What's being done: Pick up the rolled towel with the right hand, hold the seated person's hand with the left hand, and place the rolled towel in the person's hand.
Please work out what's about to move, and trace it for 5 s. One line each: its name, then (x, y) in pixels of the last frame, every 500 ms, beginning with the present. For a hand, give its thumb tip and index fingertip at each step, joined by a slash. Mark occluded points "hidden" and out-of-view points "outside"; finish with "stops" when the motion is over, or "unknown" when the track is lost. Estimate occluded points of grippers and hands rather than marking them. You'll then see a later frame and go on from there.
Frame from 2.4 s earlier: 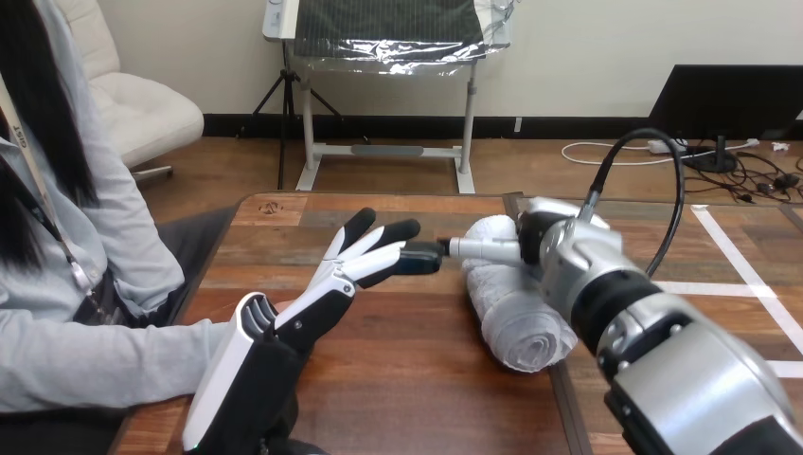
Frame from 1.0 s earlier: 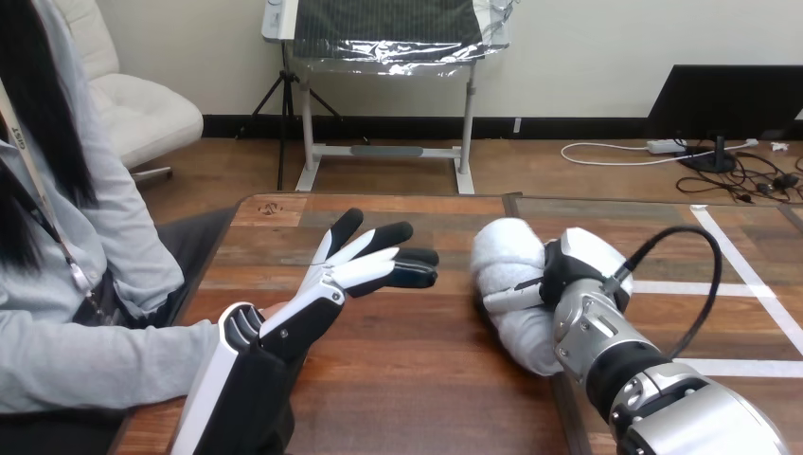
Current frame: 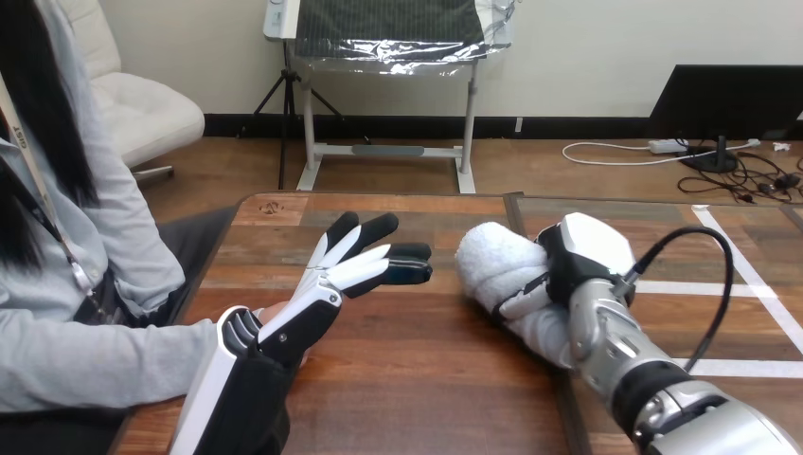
rolled white towel: (521, 293) (540, 268) (547, 233) (540, 193) (531, 188) (524, 184) (519, 204) (509, 213) (503, 216) (503, 223) (504, 231)
left robot hand: (395, 453)/(429, 271) (395, 453)/(432, 277) (395, 453)/(430, 284) (396, 453)/(420, 278) (399, 453)/(398, 270) (401, 451)/(380, 264) (361, 429)/(335, 254) (322, 403)/(301, 242) (291, 382)/(279, 232) (270, 371)/(266, 229) (256, 372)/(259, 239)
right robot hand: (494, 314)/(507, 268) (511, 290)/(521, 239) (516, 256)/(527, 201) (502, 217)/(520, 156) (491, 214)/(517, 151) (482, 212)/(514, 147) (476, 233)/(509, 165) (463, 242)/(500, 171) (456, 246)/(495, 173) (457, 254)/(496, 179) (457, 263)/(497, 187)
person's hand: (321, 299)/(317, 321) (321, 300)/(317, 322) (322, 302)/(317, 323) (328, 304)/(322, 325) (333, 306)/(325, 326) (336, 307)/(327, 327) (334, 307)/(325, 327) (336, 307)/(328, 326) (338, 307)/(329, 326) stops

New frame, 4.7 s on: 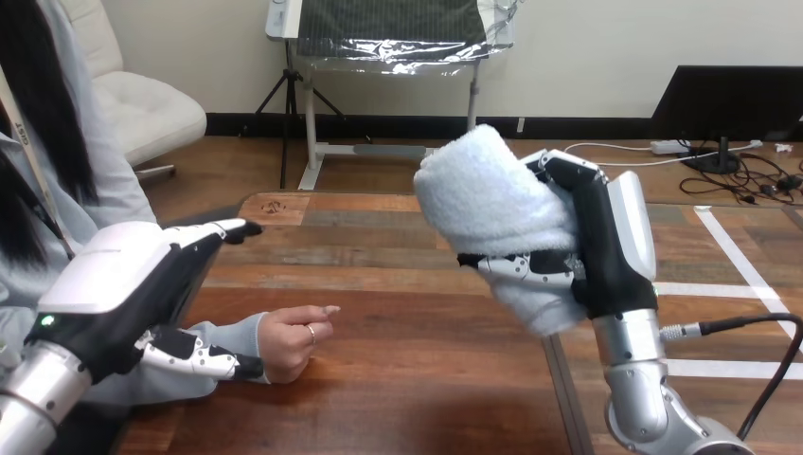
rolled white towel: (504, 227) (505, 231) (506, 223) (510, 212) (515, 206) (519, 203) (522, 202) (524, 201) (516, 207) (507, 214) (496, 231)
left robot hand: (262, 368)/(261, 229) (251, 376)/(258, 248) (241, 390)/(254, 275) (237, 405)/(251, 299) (236, 414)/(250, 314) (237, 417)/(249, 321) (238, 416)/(248, 323) (240, 415)/(247, 326) (243, 411)/(251, 328) (246, 408)/(255, 331) (259, 402)/(266, 322)
right robot hand: (458, 259)/(497, 184) (457, 262)/(498, 186) (458, 255)/(503, 175) (460, 247)/(508, 163) (464, 242)/(515, 156) (467, 240)/(520, 152) (469, 239)/(524, 151) (472, 239)/(527, 150) (464, 245)/(518, 156) (457, 251)/(509, 163) (447, 267)/(493, 181)
person's hand: (339, 309)/(330, 328) (339, 315)/(329, 333) (343, 322)/(332, 337) (348, 329)/(335, 343) (350, 336)/(335, 348) (354, 340)/(338, 353) (358, 342)/(342, 356) (363, 344)/(346, 359) (364, 351)/(348, 367) (365, 358)/(350, 375) (372, 329)/(376, 368)

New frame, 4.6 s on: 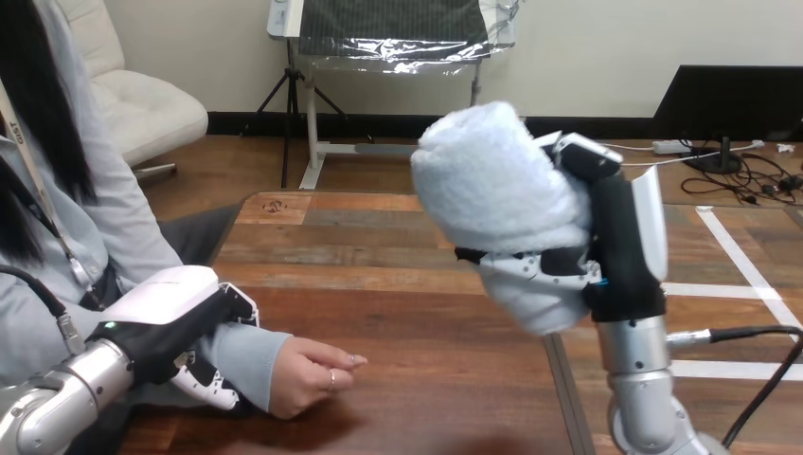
rolled white towel: (506, 215) (494, 235) (483, 246) (473, 255) (463, 263) (457, 267) (453, 267) (449, 267) stops
left robot hand: (247, 407)/(256, 332) (262, 401)/(268, 319) (277, 382)/(282, 296) (293, 359)/(297, 271) (309, 336)/(311, 245) (314, 334)/(315, 239) (317, 334)/(318, 238) (319, 333)/(321, 238) (324, 333)/(325, 235) stops
right robot hand: (455, 253)/(507, 165) (445, 270)/(490, 185) (437, 281)/(478, 197) (429, 291)/(466, 207) (422, 300)/(455, 218) (416, 302)/(449, 222) (411, 302)/(445, 222) (406, 302)/(441, 221) stops
person's hand: (365, 359)/(350, 377) (373, 322)/(382, 366) (382, 292)/(404, 334) (389, 265)/(422, 298) (397, 238)/(440, 262) (401, 229)/(450, 245) (399, 225)/(450, 235) (396, 220)/(444, 226) (397, 216)/(446, 220) (399, 214)/(449, 216) (400, 212)/(451, 213)

